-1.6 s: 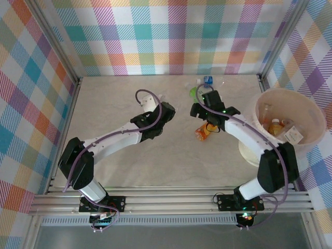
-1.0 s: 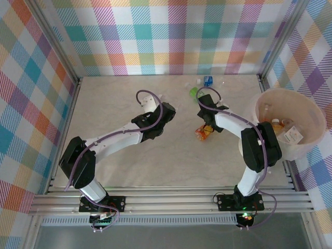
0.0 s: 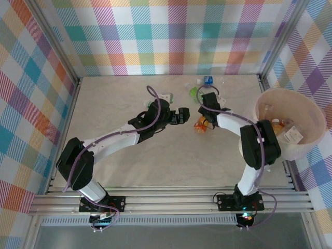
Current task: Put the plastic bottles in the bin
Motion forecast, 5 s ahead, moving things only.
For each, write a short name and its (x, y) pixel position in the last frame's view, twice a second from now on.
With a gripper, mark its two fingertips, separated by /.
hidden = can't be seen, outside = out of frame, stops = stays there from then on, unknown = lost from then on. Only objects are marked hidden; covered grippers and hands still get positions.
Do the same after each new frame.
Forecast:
orange-label bottle with orange cap: (207, 119) (227, 98) (247, 76) (288, 88) (300, 102) (305, 115) (294, 119) (293, 120) (288, 118) (278, 114) (272, 111)
robot's left gripper: (169, 111)/(186, 111) (188, 108)/(200, 114) (209, 99)/(221, 107) (207, 97)/(221, 100) (203, 99)/(219, 100) (200, 103)/(216, 103) (198, 103)/(214, 103) (198, 101)/(215, 101) (198, 103)/(215, 103) (197, 101)/(214, 101) (190, 103)/(208, 102)
robot's right gripper: (205, 108)/(212, 113) (201, 81)/(210, 82) (241, 68)/(253, 69) (287, 78)/(302, 82) (301, 90)/(317, 94) (303, 98)/(327, 108) (296, 100)/(320, 111) (276, 102)/(298, 110) (277, 94)/(297, 107) (275, 94)/(291, 109) (266, 90)/(283, 103)

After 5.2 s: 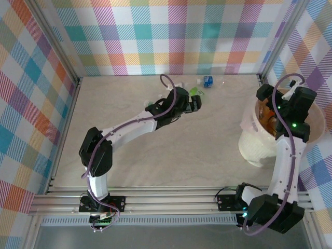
clear bottle with white and green patterned label: (158, 108) (158, 108) (158, 108) (158, 108) (160, 109) (165, 113) (172, 113) (180, 111) (189, 108) (196, 103) (203, 99)
robot's left gripper: (178, 103)/(196, 99) (146, 104)/(162, 94) (141, 108)/(153, 96) (144, 108)/(152, 98) (148, 105)/(152, 101) (151, 109)/(155, 104) (175, 100)/(180, 97) (185, 97)/(190, 94) (188, 96)/(192, 93) (191, 93)/(195, 91) (186, 93)/(199, 89)
robot's right gripper: (263, 88)/(280, 100) (223, 87)/(238, 87) (195, 100)/(208, 98) (195, 99)/(210, 98) (196, 100)/(211, 100) (195, 106)/(208, 107) (185, 112)/(196, 114) (184, 109)/(195, 108) (184, 112)/(194, 112) (182, 111)/(189, 112) (192, 107)/(201, 107)

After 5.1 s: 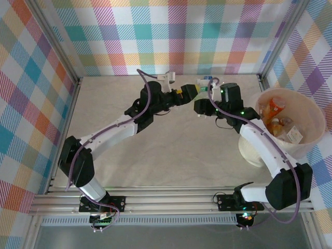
clear bottle with white and green patterned label: (204, 98) (230, 85) (266, 84) (298, 95) (308, 107) hidden hidden hidden hidden (286, 107) (286, 107)
robot's left gripper: (187, 92)/(198, 89) (192, 98)/(204, 100) (206, 100)/(218, 107) (208, 100)/(221, 106) (207, 100)/(222, 105) (205, 100)/(220, 105) (202, 100)/(218, 104) (198, 100)/(215, 104) (184, 97)/(202, 95) (160, 104)/(175, 95) (155, 100)/(167, 89)
robot's right gripper: (196, 104)/(204, 104) (215, 83)/(226, 82) (256, 77)/(271, 77) (295, 97)/(310, 101) (297, 104)/(321, 115) (288, 101)/(312, 112) (282, 103)/(305, 114) (277, 96)/(298, 106) (261, 86)/(279, 95) (219, 90)/(234, 92) (196, 100)/(211, 100)

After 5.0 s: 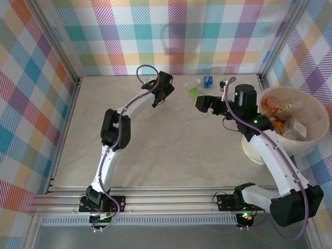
clear unlabeled bottle with white cap: (171, 104) (171, 104) (174, 105) (171, 111) (175, 109) (179, 105) (183, 103) (188, 102) (192, 101) (216, 89) (264, 78)
robot's left gripper: (155, 100)/(167, 89) (160, 104)/(169, 95) (166, 102)/(172, 96) (163, 106)/(169, 100) (169, 100)/(176, 96) (175, 94)/(182, 93) (182, 92)/(187, 91) (187, 89)/(192, 89) (191, 89)/(196, 90) (191, 89)/(200, 90) (194, 91)/(207, 92)
robot's right gripper: (196, 99)/(211, 100) (196, 101)/(211, 101) (197, 103)/(214, 104) (194, 108)/(208, 107) (187, 109)/(202, 108) (186, 102)/(199, 101) (180, 105)/(189, 102) (179, 110)/(187, 108) (182, 109)/(188, 108) (203, 97)/(212, 96) (255, 82)/(268, 83)

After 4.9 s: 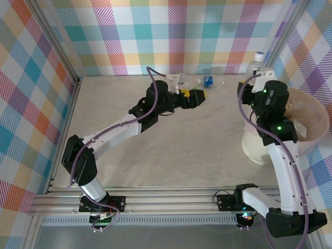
clear unlabeled bottle with white cap: (254, 76) (303, 88) (316, 102) (313, 110) (310, 116) hidden hidden hidden (310, 117) stops
robot's left gripper: (193, 92)/(206, 93) (193, 93)/(209, 92) (193, 93)/(209, 91) (192, 94)/(208, 91) (187, 98)/(204, 95) (184, 97)/(201, 94) (182, 98)/(199, 96) (181, 99)/(198, 96) (172, 100)/(190, 97) (155, 107)/(173, 100) (150, 110)/(168, 103)
robot's right gripper: (244, 82)/(257, 82) (295, 93)/(310, 97) (309, 107)/(326, 113) (305, 105)/(331, 117) (297, 98)/(322, 111) (281, 99)/(304, 108) (289, 103)/(311, 115) (278, 102)/(299, 114) (231, 86)/(250, 88) (196, 96)/(213, 94) (192, 90)/(207, 86)

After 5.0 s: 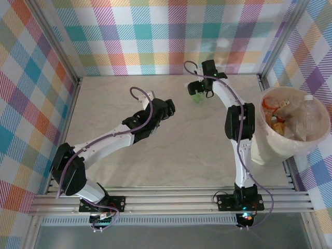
bottle with lime green label: (196, 93) (195, 95) (218, 87) (242, 80) (268, 75) (298, 90) hidden hidden hidden (281, 126) (281, 126)
robot's left gripper: (150, 110)/(168, 103) (151, 111)/(169, 104) (162, 109)/(180, 107) (184, 103)/(199, 104) (191, 100)/(205, 101) (196, 100)/(209, 100) (196, 101)/(209, 99) (195, 102)/(208, 100) (186, 101)/(201, 98) (172, 103)/(189, 99) (159, 108)/(176, 103)
robot's right gripper: (192, 90)/(207, 86) (190, 99)/(202, 97) (195, 94)/(203, 92) (211, 84)/(221, 82) (262, 86)/(275, 87) (290, 102)/(305, 106) (291, 111)/(314, 117) (281, 111)/(308, 119) (248, 93)/(271, 98) (205, 83)/(222, 83) (193, 74)/(209, 75)

